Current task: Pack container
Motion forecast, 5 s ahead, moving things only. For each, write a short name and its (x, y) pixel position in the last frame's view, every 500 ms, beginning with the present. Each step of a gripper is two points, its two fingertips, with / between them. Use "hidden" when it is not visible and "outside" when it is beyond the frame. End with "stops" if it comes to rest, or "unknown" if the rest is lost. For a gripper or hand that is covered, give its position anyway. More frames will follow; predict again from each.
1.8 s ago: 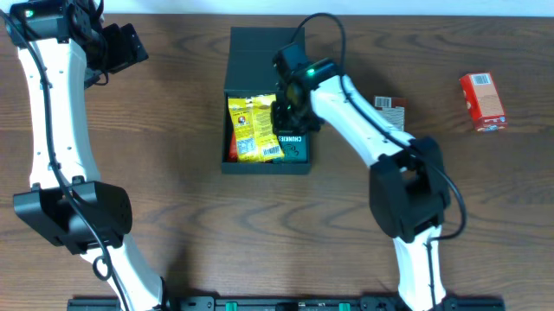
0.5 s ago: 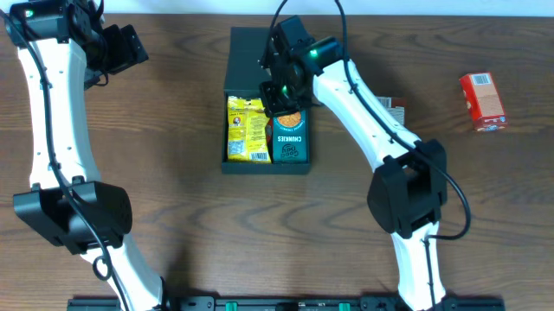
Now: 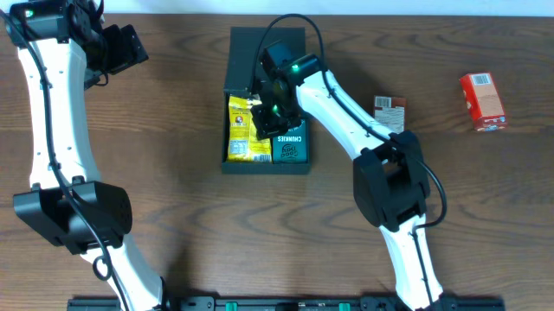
brown carton with white label: (389, 125) (389, 125) (389, 125) (389, 125) (389, 125) (388, 125) (388, 124) (387, 123) (381, 92) (300, 102) (257, 117)
robot's right gripper: (258, 138)/(258, 138) (267, 108)/(267, 108) (337, 88)/(379, 77) (379, 117)/(420, 113) (366, 125)/(404, 124) (366, 125)/(404, 124) (368, 126)/(399, 126) (373, 124)/(394, 124) (369, 96)/(389, 97) (273, 106)/(291, 103) (243, 121)/(260, 120)

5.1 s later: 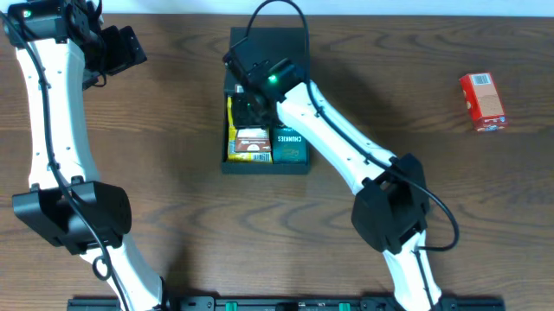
brown carton with white label: (252, 119) (245, 126) stops
robot's right gripper: (239, 122)/(256, 121) (227, 128)/(264, 127) (258, 77)/(258, 77) (236, 131)/(236, 131) (242, 140)/(242, 140) (240, 90)/(240, 90) (420, 62)/(421, 62) (506, 78)/(514, 78) (477, 96)/(519, 92) (458, 103)/(496, 99) (462, 100)/(485, 98)

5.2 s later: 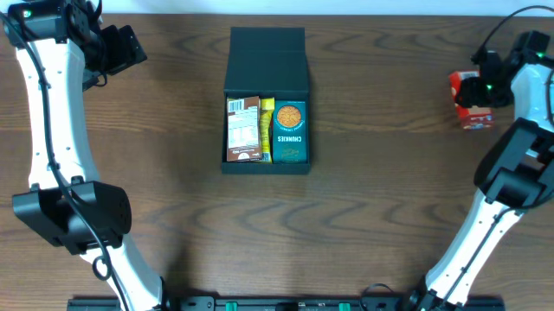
red carton: (471, 100) (425, 81) (373, 47) (342, 77) (312, 106) (287, 130) stops
robot's left gripper: (98, 79)/(139, 59) (99, 84)/(140, 64) (100, 89)/(141, 69) (99, 88)/(141, 69) (99, 85)/(141, 68) (98, 85)/(141, 67) (107, 82)/(150, 64) (144, 85)/(183, 70) (159, 90)/(198, 77) (185, 79)/(217, 71) (161, 75)/(193, 61)
robot's right gripper: (456, 98)/(475, 97) (411, 79)/(430, 78) (353, 50)/(372, 47) (282, 93)/(303, 89) (278, 123)/(299, 123) (271, 128)/(305, 128) (296, 76)/(296, 76) (282, 127)/(282, 127) (282, 130)/(282, 130) (275, 108)/(275, 108) (252, 128)/(252, 128)

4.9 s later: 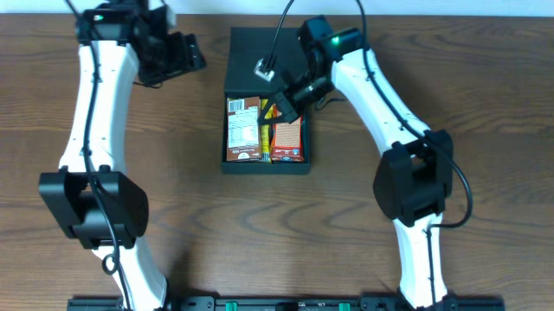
dark green box with hinged lid: (267, 102) (267, 102) (267, 102) (267, 102) (267, 102) (267, 102) (267, 102) (266, 100) (267, 94) (271, 87) (272, 85)
robot's left gripper: (169, 74)/(201, 63) (157, 80)/(189, 64) (157, 84)/(189, 68) (167, 70)/(179, 64) (203, 57)/(204, 57) (223, 69)/(223, 68) (223, 74)/(223, 74) (223, 73)/(224, 72) (228, 64)/(228, 63) (235, 58)/(236, 57) (237, 50)/(238, 49)
robot's right gripper: (257, 124)/(257, 124) (239, 128)/(239, 128) (241, 136)/(241, 136) (265, 84)/(265, 84) (334, 64)/(334, 64) (324, 77)/(324, 77) (304, 84)/(304, 84) (298, 82)/(298, 82) (298, 76)/(298, 76) (301, 68)/(301, 68) (300, 59)/(300, 59)

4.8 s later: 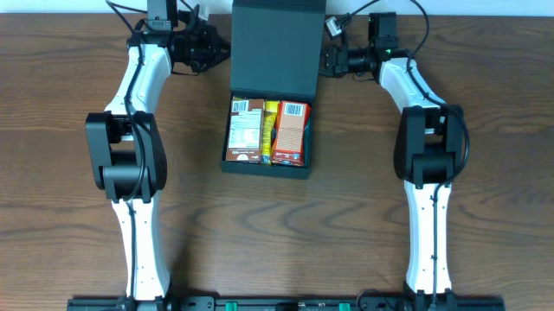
dark green box with hinged lid: (273, 86) (270, 85) (266, 84) (266, 111) (268, 130) stops
robot's left gripper: (236, 50)/(236, 50) (232, 46)/(233, 46) (214, 13)/(214, 13) (209, 13)/(210, 12) (215, 26)/(216, 26) (215, 50)/(216, 50) (213, 60)/(214, 60) (207, 65)/(208, 65) (192, 74)/(193, 74) (249, 105)/(249, 105) (278, 126)/(279, 126)
robot's right gripper: (301, 65)/(301, 65) (299, 39)/(299, 39) (273, 35)/(273, 35) (279, 27)/(279, 27) (294, 21)/(294, 21) (305, 31)/(305, 31) (361, 45)/(361, 45) outside (399, 62)/(399, 62) (354, 159)/(354, 159) (345, 174)/(345, 174)

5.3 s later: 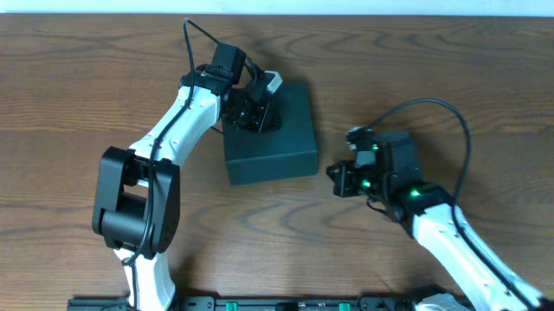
dark green box with hinged lid: (269, 133) (269, 131) (266, 127) (264, 125) (263, 125) (263, 125) (263, 125) (263, 125) stops
robot's left gripper: (279, 126)/(279, 126) (277, 127)/(277, 127) (276, 127)/(276, 127) (272, 126)/(273, 126) (270, 129)/(271, 130) (217, 86)/(217, 86) (190, 83)/(191, 83) (206, 101)/(207, 100) (216, 101)/(216, 101) (212, 126)/(212, 126) (154, 104)/(198, 93)
robot's right gripper: (325, 171)/(325, 171) (301, 169)/(301, 169) (295, 168)/(295, 168) (271, 167)/(271, 167) (261, 169)/(261, 169) (327, 112)/(327, 112) (344, 129)/(344, 129) (310, 146)/(310, 146) (309, 148)/(309, 148) (331, 135)/(331, 135) (377, 130)/(427, 121)

